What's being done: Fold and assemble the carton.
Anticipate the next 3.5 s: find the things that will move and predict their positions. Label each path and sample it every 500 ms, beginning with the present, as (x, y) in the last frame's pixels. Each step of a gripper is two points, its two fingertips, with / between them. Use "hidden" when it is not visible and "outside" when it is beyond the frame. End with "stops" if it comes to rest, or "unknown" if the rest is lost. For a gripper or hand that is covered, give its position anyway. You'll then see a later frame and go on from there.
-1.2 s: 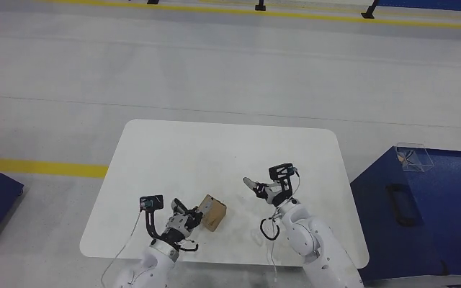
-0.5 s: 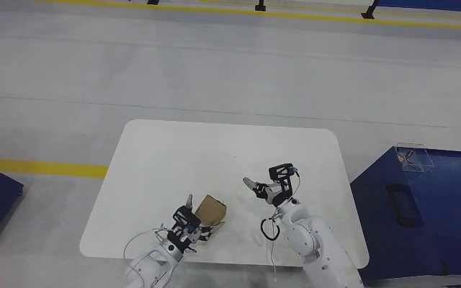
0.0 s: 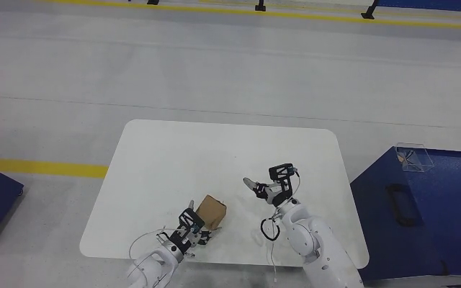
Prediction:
brown cardboard carton: (211, 212) (214, 210) (220, 212) (226, 215) stops
robot's left gripper: (192, 201)/(221, 229) (201, 203)/(216, 215) (206, 205)/(219, 206) (213, 217)/(223, 212) (189, 199)/(218, 200) (216, 199)/(233, 204) (222, 201)/(223, 201) (223, 204)/(223, 204)
robot's right gripper: (243, 180)/(276, 170) (251, 175)/(284, 168) (277, 166)/(309, 167) (269, 169)/(300, 168) stops

